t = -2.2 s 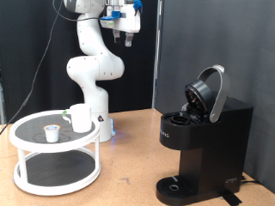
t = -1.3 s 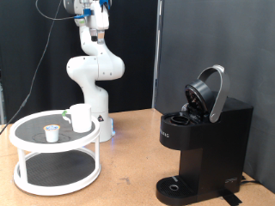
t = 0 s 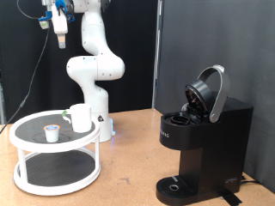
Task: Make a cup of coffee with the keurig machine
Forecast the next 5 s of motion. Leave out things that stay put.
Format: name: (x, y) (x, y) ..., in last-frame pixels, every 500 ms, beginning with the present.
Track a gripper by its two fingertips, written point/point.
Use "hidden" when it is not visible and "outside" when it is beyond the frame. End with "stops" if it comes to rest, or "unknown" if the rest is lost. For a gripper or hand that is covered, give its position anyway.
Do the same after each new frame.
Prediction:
white coffee pod with orange rim: (52, 133) (52, 133) (52, 133) (52, 133) (52, 133) (52, 133) (52, 133) (52, 133) (49, 126) (48, 115) (63, 104)
gripper: (61, 44)/(61, 47) (53, 53)/(54, 57) (51, 79)/(50, 83) (50, 86)/(49, 91) (50, 107)/(49, 115) (51, 121)/(51, 129) (51, 128)/(51, 136) (51, 130)/(51, 135) (50, 128)/(49, 132) (43, 111)/(43, 114) (52, 105)/(51, 107)

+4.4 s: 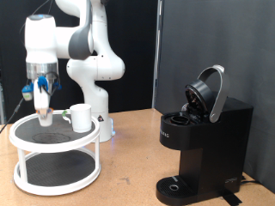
white coffee pod with orange rim: (45, 117) (60, 106) (76, 96) (96, 85) (123, 76) (149, 68) (168, 67) (169, 79) (173, 93) (174, 101) (176, 110)
gripper: (45, 115)/(44, 119) (47, 107)/(46, 110) (75, 92)/(75, 94) (90, 86)/(91, 88) (120, 75)/(121, 76) (147, 69)/(150, 70) (165, 66)/(169, 66) (166, 79)/(170, 81) (170, 93)/(174, 95) (171, 101)/(176, 103) (172, 109)/(176, 111)

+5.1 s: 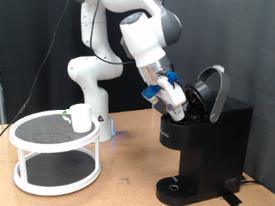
white coffee pod with orange rim: (176, 112) (179, 113) (182, 115) (182, 115) (181, 115) (180, 115) (180, 116) (180, 118) stops
gripper: (172, 110)/(177, 113) (173, 112)/(178, 115) (173, 112)/(180, 116) (173, 109)/(183, 116) (171, 102)/(182, 110) (168, 101)/(179, 109) (166, 102)/(177, 110) (171, 104)/(181, 109) (169, 96)/(179, 99) (172, 85)/(179, 87) (175, 62)/(180, 62)

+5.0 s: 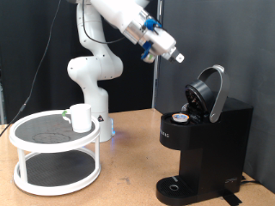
black Keurig lid with silver handle: (206, 94) (206, 94) (206, 94) (206, 94) (206, 94) (206, 94) (206, 94) (206, 94) (206, 94) (202, 94) (196, 98)
gripper: (175, 62)/(180, 62) (177, 50)/(184, 48) (194, 50)/(205, 50) (209, 49)/(224, 49) (211, 53)/(226, 54) (226, 53)/(243, 54) (229, 53)/(246, 54) (226, 62)/(233, 63) (223, 69)/(223, 69) (216, 67)/(216, 67) (195, 72)/(195, 72)

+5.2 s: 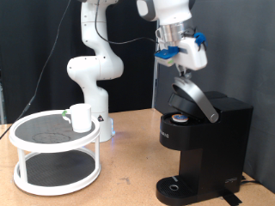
black Keurig lid with silver handle: (193, 101) (191, 106) (189, 110) (189, 113) stops
gripper: (186, 78)/(186, 78) (173, 93)/(173, 93) (169, 102)/(169, 102) (166, 108)/(166, 108) (170, 108)/(170, 108) (181, 93)/(181, 93) (173, 94)/(173, 94) (161, 91)/(161, 91) (156, 88)/(156, 88) (141, 85)/(141, 85) (133, 84)/(133, 84)

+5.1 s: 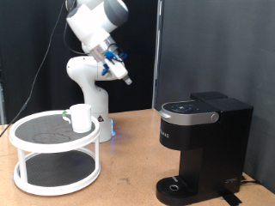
gripper: (130, 83)/(130, 83) (109, 81)/(109, 81) (104, 78)/(104, 78) (83, 79)/(83, 79) (64, 80)/(64, 80) (57, 89)/(57, 89) (59, 100)/(55, 102) (67, 103)/(61, 107) (70, 108)/(65, 112) (69, 113)/(65, 117) (67, 115)/(67, 116)

